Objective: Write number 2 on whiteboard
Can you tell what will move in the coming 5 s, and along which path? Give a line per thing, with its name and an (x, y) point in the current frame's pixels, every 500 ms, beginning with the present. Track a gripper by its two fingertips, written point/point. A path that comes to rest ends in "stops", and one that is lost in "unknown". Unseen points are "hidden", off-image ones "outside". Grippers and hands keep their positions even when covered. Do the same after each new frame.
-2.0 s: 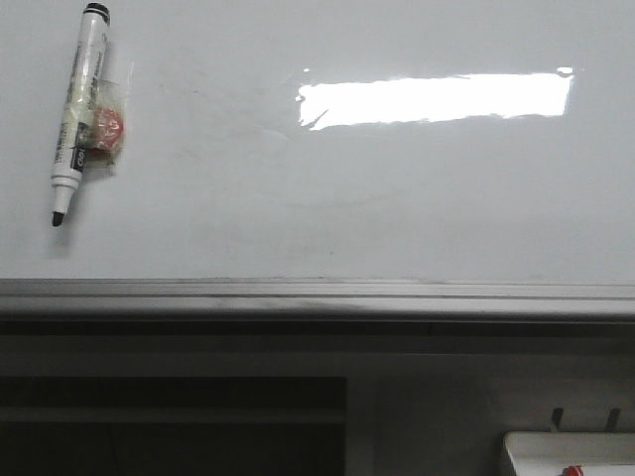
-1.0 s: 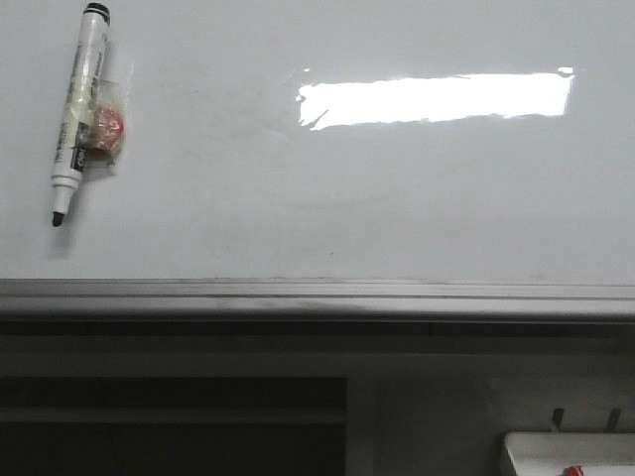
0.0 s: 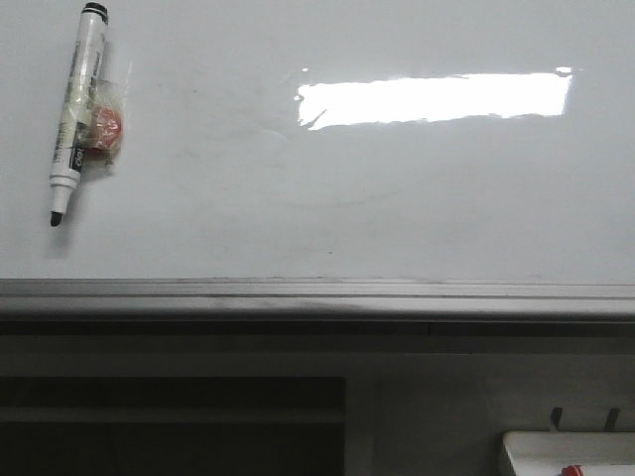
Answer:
black marker with red magnet: (85, 115) (85, 115) (85, 115) (85, 115) (85, 115) (86, 115) (86, 114) (123, 105) (116, 52) (109, 47) (129, 85)
left gripper: outside outside outside outside outside outside (111, 178)/(75, 149) (128, 181)/(98, 158) (104, 142)/(75, 114) (88, 151)/(58, 107) (93, 197)/(66, 143)

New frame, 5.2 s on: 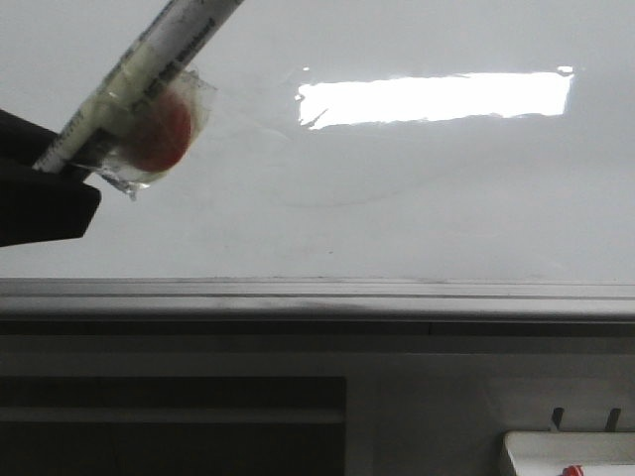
black marker with red magnet: (135, 99) (126, 121) (121, 113) (129, 8) (233, 4) (239, 7) (247, 11) (253, 72) (259, 132) (338, 152) (276, 141)
left gripper: (93, 211)/(67, 155) (89, 226)/(62, 168) (86, 238)/(59, 178) outside outside outside outside outside outside outside outside
right gripper: outside outside (106, 50)/(124, 42) outside outside outside outside outside (261, 85)/(279, 67) (351, 101)/(366, 85) (283, 74)/(300, 62)

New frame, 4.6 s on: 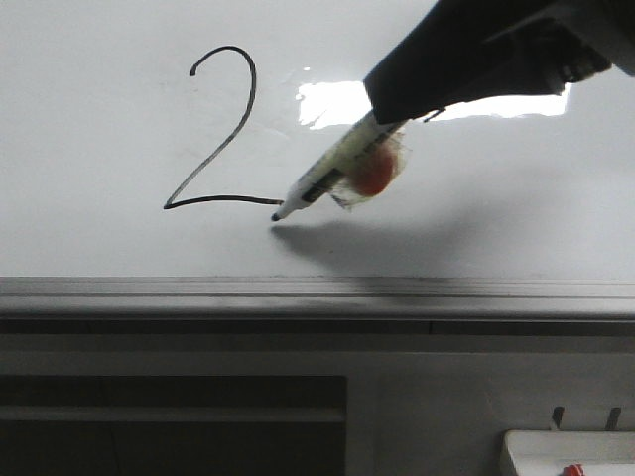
black marker with red magnet: (357, 155) (256, 138) (179, 119) (166, 95) (165, 85) (122, 107) (80, 129) (55, 142) stops
left gripper: outside outside (163, 198)/(137, 127) (155, 192)/(115, 134) (153, 187)/(112, 130) (124, 192)/(86, 128) (95, 196)/(60, 125) (86, 182)/(43, 108) outside outside outside
right gripper: (373, 102)/(387, 87) (261, 67)/(278, 56) (175, 36)/(195, 28) (175, 16)/(198, 8) (140, 3)/(208, 0) outside outside outside outside outside outside

